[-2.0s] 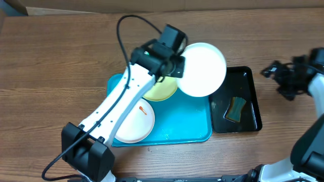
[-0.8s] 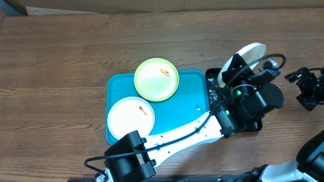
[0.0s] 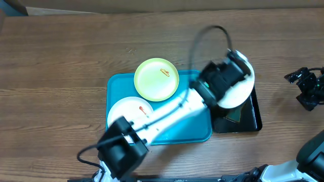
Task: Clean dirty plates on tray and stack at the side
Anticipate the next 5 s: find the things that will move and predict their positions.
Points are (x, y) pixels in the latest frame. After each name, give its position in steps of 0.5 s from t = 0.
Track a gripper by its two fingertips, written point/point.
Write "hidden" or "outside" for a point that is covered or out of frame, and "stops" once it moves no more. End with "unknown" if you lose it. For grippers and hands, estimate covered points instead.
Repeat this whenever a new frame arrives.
clean white plate: (234, 80) (140, 40) (66, 69) (71, 75) (75, 81) stops
yellow plate: (156, 79) (156, 79) (156, 79) (156, 79) (156, 79) (156, 79) (156, 79) (156, 79) (156, 79) (160, 80) (171, 83)
robot's left gripper: (215, 66)/(215, 66) (115, 47)/(115, 47) (47, 82)/(47, 82) (54, 92)/(54, 91) (63, 83)/(74, 72) (119, 78)/(130, 75) (130, 84)/(141, 83) (131, 83)/(138, 82) (132, 86)/(137, 85) (140, 83)/(141, 82) (149, 90)/(151, 90)
robot's right gripper: (285, 77)/(297, 97) (285, 77)/(297, 97) (285, 77)/(297, 97) (285, 77)/(297, 97) (286, 77)/(297, 97) (285, 77)/(297, 97) (285, 77)/(297, 97) (285, 77)/(297, 97) (285, 77)/(297, 97) (286, 72)/(295, 91) (252, 81)/(262, 94)

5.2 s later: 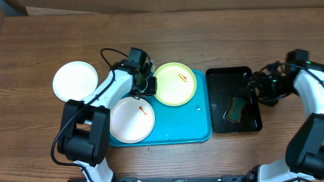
yellow plate: (175, 84) (176, 84) (177, 84) (176, 90) (175, 94) stops
robot's left gripper: (152, 92)/(156, 92) (148, 87)/(155, 87) (153, 87)/(156, 87) (150, 94)/(154, 94) stops
robot's right gripper: (241, 88)/(254, 99) (229, 97)/(246, 104) (227, 102)/(244, 108) (228, 102)/(246, 107) (227, 109)/(242, 116) (228, 108)/(244, 114) (229, 101)/(240, 106) (229, 106)/(240, 110) (231, 108)/(241, 112) (230, 110)/(240, 114) (234, 106)/(236, 107)

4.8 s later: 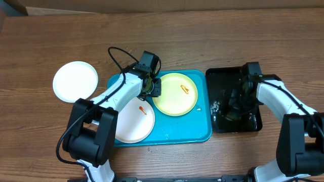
green and yellow sponge: (235, 109) (234, 105) (232, 103) (232, 99) (233, 94) (228, 87) (209, 82) (190, 90) (187, 94) (184, 97) (179, 95)
robot's left gripper: (150, 92)/(156, 92) (150, 93)/(156, 93) (153, 93)/(154, 93) (154, 93)/(154, 93) (154, 93)/(154, 93) (155, 93)/(155, 93) stops
robot's right gripper: (233, 108)/(236, 109) (234, 105)/(235, 105) (234, 102)/(234, 102) (231, 102)/(231, 102) (233, 92)/(233, 92) (234, 92)/(234, 92) (198, 80)/(198, 80) (194, 87)/(194, 87) (192, 87)/(192, 87) (185, 95)/(185, 95) (178, 96)/(179, 96)

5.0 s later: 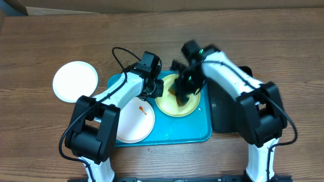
yellow plate: (177, 95) (177, 95) (177, 95) (177, 95) (177, 95) (177, 95) (177, 95) (177, 95) (174, 89) (172, 74) (200, 72)
green and yellow sponge: (179, 95) (220, 80) (230, 87) (230, 86) (230, 86) (230, 85) stops
robot's left gripper: (156, 93)/(157, 93) (156, 93)/(157, 93) (156, 93)/(157, 93) (156, 93)/(157, 93) (156, 93)/(157, 93) (154, 93)/(159, 93) (154, 93)/(158, 93) (154, 93)/(159, 93) (155, 92)/(155, 92) (151, 68)/(151, 68) (183, 62)/(183, 62)
robot's right gripper: (178, 96)/(179, 96) (220, 80)/(221, 80) (228, 87)/(231, 87) (227, 86)/(233, 86) (223, 94)/(237, 94) (222, 89)/(237, 90) (226, 84)/(232, 84) (222, 76)/(238, 78) (240, 66)/(263, 73) (259, 63)/(281, 74) (260, 59)/(281, 71)

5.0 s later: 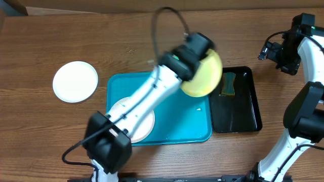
yellow plate: (200, 72) (236, 71) (235, 75) (215, 88) (143, 61) (105, 70) (75, 78) (76, 81) stops
robot's left gripper: (183, 62)/(183, 62) (222, 63)/(222, 63) (225, 65)/(225, 65) (199, 73)/(199, 73) (102, 64)/(102, 64) (52, 83)/(52, 83) (55, 91)/(57, 88) (73, 96)/(81, 86) (111, 105)/(119, 101) (105, 125)/(114, 121) (103, 134)/(110, 130)

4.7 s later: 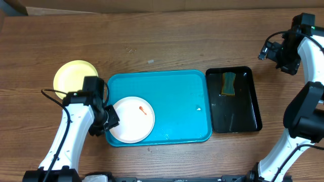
white plate with red stain: (131, 120) (131, 120) (131, 120) (131, 120) (131, 120) (131, 120) (133, 119) (136, 116) (140, 113) (143, 110) (145, 108)
robot's left gripper: (106, 130)/(114, 125) (105, 135)/(111, 131) (110, 133)/(114, 130) (110, 135)/(115, 131) (110, 138)/(116, 134) (110, 137)/(116, 134) (113, 134)/(117, 131) (119, 126)/(124, 122) (133, 118)/(138, 115) (121, 118)/(128, 115) (125, 121)/(132, 118)

